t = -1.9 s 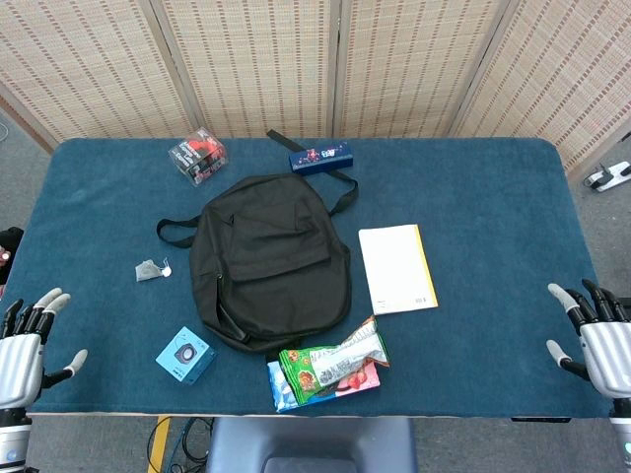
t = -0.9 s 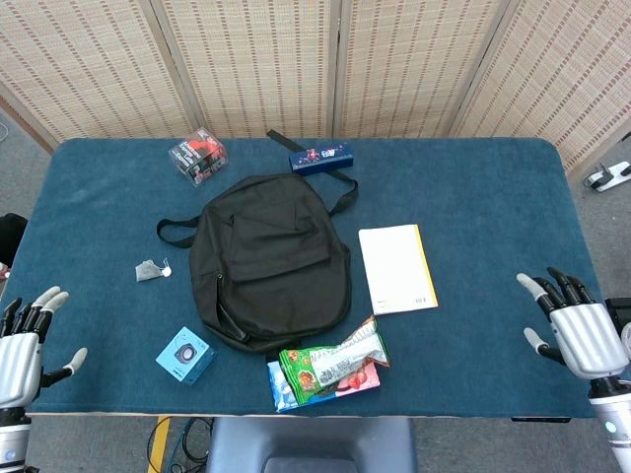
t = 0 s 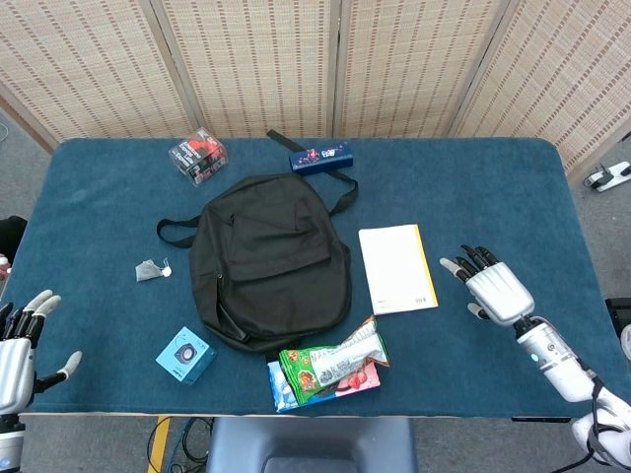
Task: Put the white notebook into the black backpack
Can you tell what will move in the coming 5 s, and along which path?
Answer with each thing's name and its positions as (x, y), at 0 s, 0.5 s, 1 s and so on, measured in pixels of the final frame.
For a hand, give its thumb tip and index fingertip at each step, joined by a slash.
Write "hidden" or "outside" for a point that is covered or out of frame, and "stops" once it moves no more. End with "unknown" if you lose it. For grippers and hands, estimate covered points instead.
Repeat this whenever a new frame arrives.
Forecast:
white notebook: (397, 269) (397, 269) (397, 269) (394, 267) (389, 262) (385, 258) (378, 252) (374, 250) (374, 249) (376, 246) (382, 237)
left hand: (79, 354)/(59, 298) (77, 354)/(57, 299) (77, 354)/(57, 299) (76, 354)/(55, 299) (73, 354)/(52, 300) (72, 354)/(51, 299) (74, 355)/(53, 299) (73, 355)/(53, 300) (73, 354)/(52, 299) (74, 350)/(56, 295) (85, 335)/(73, 280)
right hand: (469, 305)/(441, 260) (446, 303)/(415, 260) (440, 306)/(407, 267) (435, 305)/(401, 271) (426, 303)/(396, 273) (417, 301)/(389, 269) (401, 286)/(377, 262) (393, 280)/(375, 262) (395, 281)/(383, 266) (401, 276)/(390, 261) (410, 260)/(401, 244)

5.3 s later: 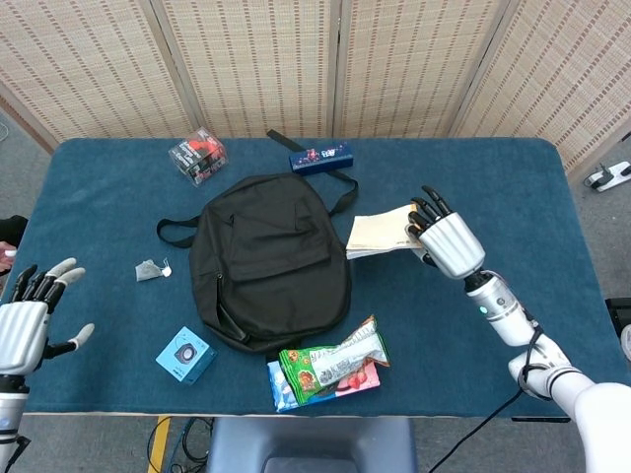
white notebook: (385, 232) (415, 211) (434, 205) (435, 208) (438, 210) (445, 212) (446, 212) (445, 209) (426, 220) (373, 260) (320, 292)
left hand: (92, 326)/(84, 271) (150, 302)/(164, 255) (202, 303)/(227, 265) (222, 315)/(252, 280) (227, 326)/(260, 290) (238, 330)/(273, 291) (245, 323)/(267, 292) (249, 308)/(254, 293) (241, 277)/(239, 262) (228, 250)/(221, 230) (223, 239)/(213, 219)
right hand: (415, 250)/(408, 235) (450, 236)/(446, 219) (470, 235)/(467, 217) (471, 236)/(469, 218) (474, 238)/(472, 222) (480, 239)/(479, 223) (482, 240)/(481, 223) (481, 238)/(481, 222) (465, 250)/(465, 235) (420, 287)/(416, 272) (365, 312)/(358, 297)

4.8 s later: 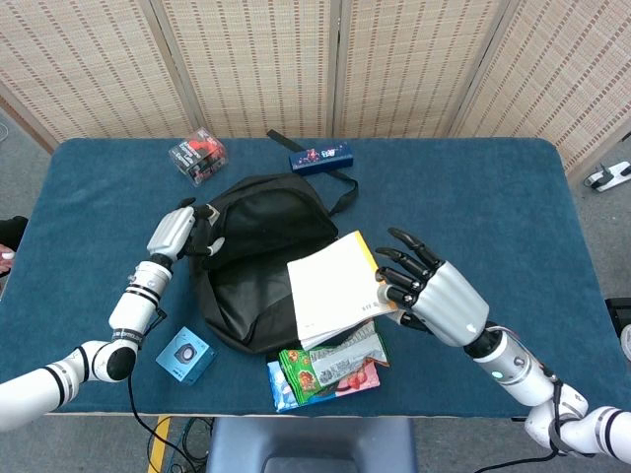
white notebook: (338, 289) (293, 298) (277, 282) (272, 276) (271, 273) (270, 273) (271, 274) (273, 275) hidden hidden hidden
left hand: (223, 239)/(213, 220) (223, 237)/(213, 219) (219, 238)/(209, 219) (216, 238)/(206, 219) (215, 240)/(206, 221) (215, 243)/(206, 224) (213, 250)/(210, 230) (206, 263)/(209, 231) (167, 270)/(167, 221) (107, 279)/(99, 232) (73, 295)/(59, 248)
right hand: (388, 312)/(382, 297) (329, 312)/(321, 298) (306, 297)/(297, 279) (301, 292)/(288, 275) (300, 288)/(287, 270) (299, 287)/(275, 262) (317, 290)/(278, 254) (371, 290)/(333, 246) (436, 282)/(409, 232) (499, 287)/(488, 246) (537, 303)/(531, 269)

